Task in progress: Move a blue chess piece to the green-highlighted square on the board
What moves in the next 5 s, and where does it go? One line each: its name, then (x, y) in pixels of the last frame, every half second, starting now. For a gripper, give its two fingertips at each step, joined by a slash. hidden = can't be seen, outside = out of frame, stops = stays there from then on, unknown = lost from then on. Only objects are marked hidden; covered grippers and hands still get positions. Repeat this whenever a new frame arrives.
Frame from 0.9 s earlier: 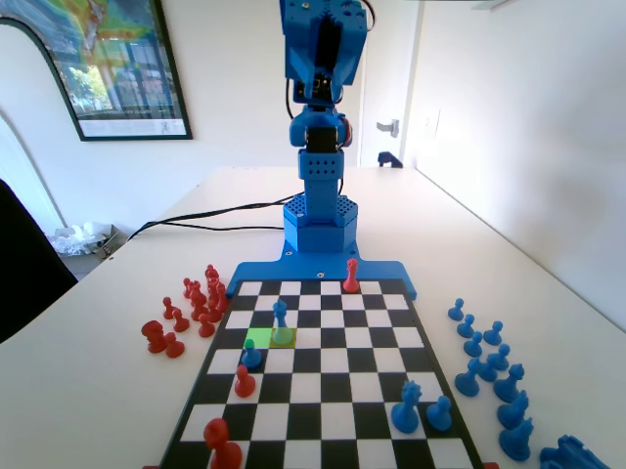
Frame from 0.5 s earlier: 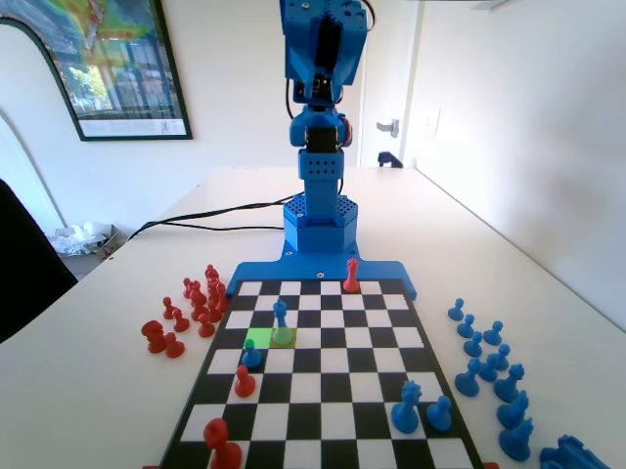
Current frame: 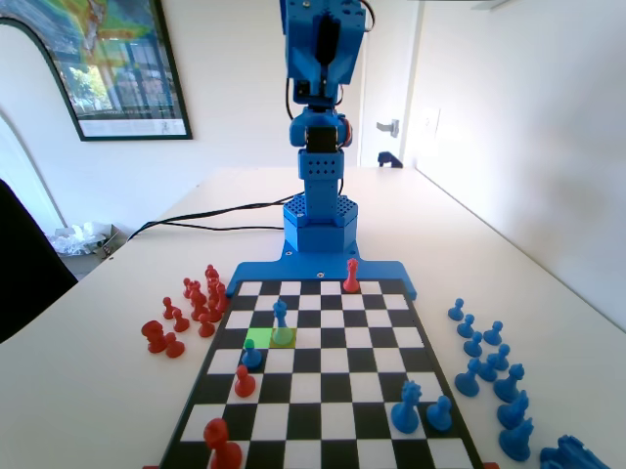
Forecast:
gripper: (316, 118)/(319, 118) (317, 118)/(317, 118) (311, 116)/(311, 116) (256, 194)/(256, 194) (246, 280)/(262, 280) (269, 298)/(287, 297) (277, 311)/(295, 310) (272, 327)/(289, 325) (273, 340)/(292, 338) (281, 338)/(298, 336) (279, 335)/(284, 335)

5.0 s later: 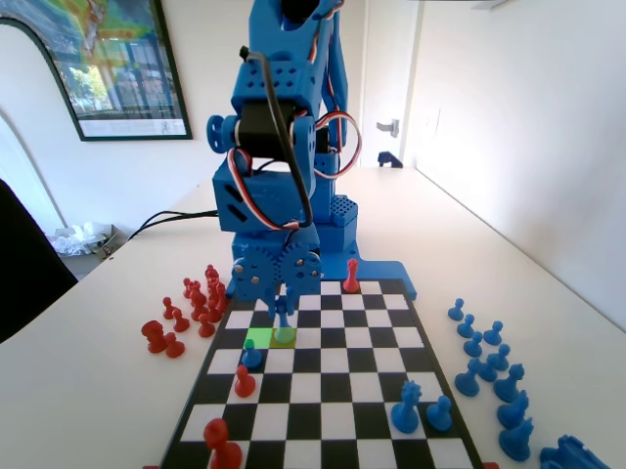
blue chess king: (283, 322) (268, 310) (255, 311) (250, 324) (253, 323) stops
gripper: (279, 335)/(284, 335) (274, 311)/(279, 310) (251, 330)/(257, 329) (251, 339)/(256, 339) (255, 337)/(260, 337) (255, 337)/(274, 336) (249, 305)/(249, 305) (248, 246)/(248, 246) (302, 150)/(302, 150) (316, 135)/(316, 135) (314, 117)/(314, 117)

